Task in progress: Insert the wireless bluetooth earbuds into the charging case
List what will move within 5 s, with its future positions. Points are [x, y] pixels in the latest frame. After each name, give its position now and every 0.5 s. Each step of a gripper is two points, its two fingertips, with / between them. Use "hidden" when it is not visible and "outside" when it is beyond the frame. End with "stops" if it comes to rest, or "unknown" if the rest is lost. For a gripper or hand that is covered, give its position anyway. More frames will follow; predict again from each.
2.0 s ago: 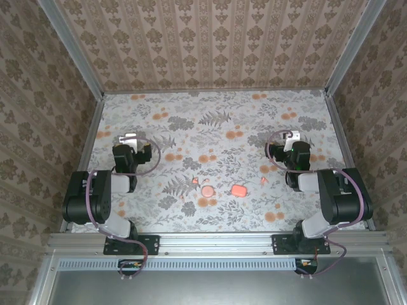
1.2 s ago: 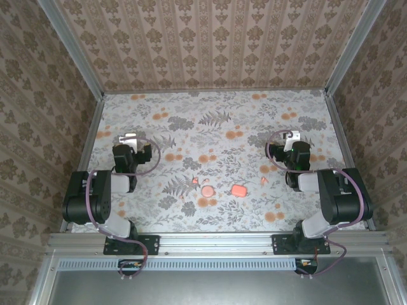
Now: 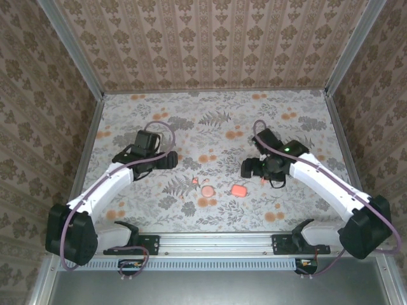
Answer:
pink charging case: [239, 191] [239, 191] [239, 191] [236, 184] [226, 167] [217, 149] [212, 146] [210, 147] [207, 145] [206, 143] [211, 147]
robot's left gripper: [154, 158]/[173, 158] [156, 166]/[175, 166] [156, 167]/[175, 167] [156, 167]/[175, 167] [170, 157]/[184, 161] [193, 149]/[202, 161] [202, 146]/[209, 159] [208, 147]/[213, 156] [209, 148]/[212, 153] [205, 145]/[207, 148] [212, 150]/[212, 154]
robot's right gripper: [246, 173]/[268, 176] [236, 190]/[256, 192] [231, 190]/[250, 192] [233, 191]/[246, 193] [225, 167]/[236, 171] [214, 147]/[221, 149] [208, 147]/[214, 149] [206, 148]/[211, 150] [205, 148]/[211, 150] [218, 146]/[227, 143] [228, 157]/[232, 142]

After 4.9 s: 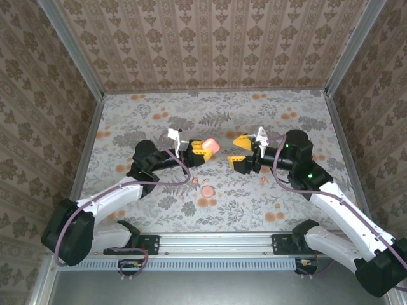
pink charging case: [211, 146] [212, 149] [213, 152] [215, 159] [218, 171] [215, 174] [213, 173] [212, 171] [213, 169] [208, 165] [197, 160]
robot's left gripper: [211, 148]/[212, 152] [213, 152]/[213, 156] [215, 152]/[215, 156] [210, 150]/[211, 168] [205, 164]/[207, 181] [211, 170]/[212, 184] [213, 171]/[213, 181] [213, 172]/[213, 177] [212, 168]/[213, 173] [209, 167]/[209, 172] [197, 159]/[199, 163]
robot's right gripper: [228, 157]/[234, 143] [220, 161]/[220, 147] [219, 158]/[218, 151] [222, 164]/[221, 158] [225, 173]/[225, 168] [220, 178]/[219, 172] [217, 176]/[216, 171] [215, 177]/[213, 164] [221, 166]/[220, 153] [222, 159]/[223, 147] [216, 151]/[221, 141]

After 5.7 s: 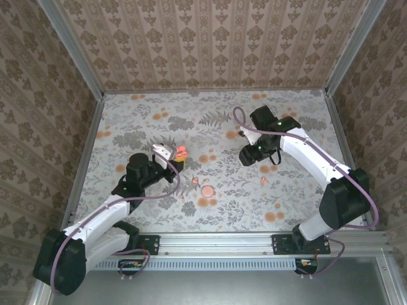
pink charging case: [181, 152] [181, 154] [182, 155] [183, 156] [183, 156] [188, 156] [203, 157] [212, 151] [214, 147] [211, 147] [209, 148]
pink earbud: [263, 180] hidden hidden hidden hidden hidden hidden [251, 165] stops
robot's left gripper: [181, 155]/[184, 158] [182, 157]/[185, 160] [183, 159]/[186, 162] [183, 160]/[186, 163] [183, 160]/[186, 163] [188, 159]/[191, 162] [204, 162]/[206, 165] [214, 153]/[216, 156] [212, 149]/[214, 152] stops
robot's right gripper: [244, 161]/[254, 156] [262, 180]/[268, 170] [262, 183]/[267, 175] [262, 183]/[266, 176] [263, 180]/[266, 176] [262, 172]/[265, 168] [253, 163]/[258, 161] [249, 155]/[254, 154] [251, 152]/[260, 153] [245, 157]/[254, 157] [243, 165]/[253, 164]

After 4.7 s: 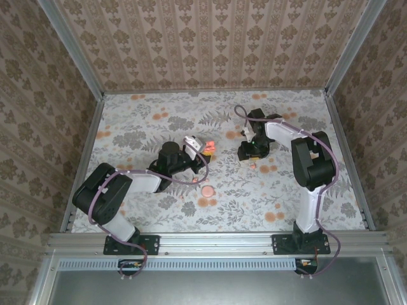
pink earbud: [252, 166] [254, 166] [255, 170] [253, 170] [253, 170] [255, 170] hidden hidden hidden hidden [224, 141]
robot's left gripper: [209, 150]/[212, 153] [209, 151]/[212, 154] [208, 152]/[211, 155] [208, 152]/[211, 155] [208, 152]/[211, 155] [208, 152]/[211, 155] [208, 153]/[211, 156] [211, 155]/[214, 158] [215, 152]/[218, 155] stops
robot's right gripper: [242, 160]/[251, 159] [246, 169]/[256, 168] [247, 171]/[257, 171] [250, 167]/[260, 166] [249, 171]/[258, 170] [250, 171]/[256, 170] [252, 171]/[256, 170] [246, 164]/[250, 164] [233, 147]/[237, 147] [228, 137]/[231, 136] [225, 139]/[228, 138]

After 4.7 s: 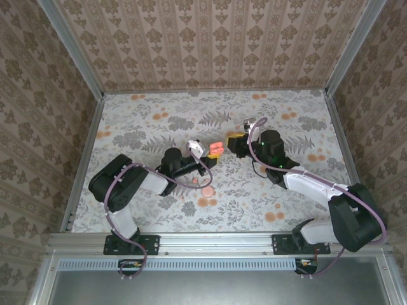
pink earbud: hidden [224, 141] [223, 144] [221, 145] [221, 146] [223, 147] [225, 148] [225, 148] stops
robot's right gripper: [227, 138]/[230, 137] [223, 141]/[226, 140] [223, 144]/[226, 143] [221, 147]/[226, 144] [220, 145]/[229, 140] [235, 144]/[247, 135] [238, 157]/[248, 143] [235, 165]/[240, 151] [231, 159]/[235, 145] [227, 156]/[230, 143] [228, 156]/[230, 147]

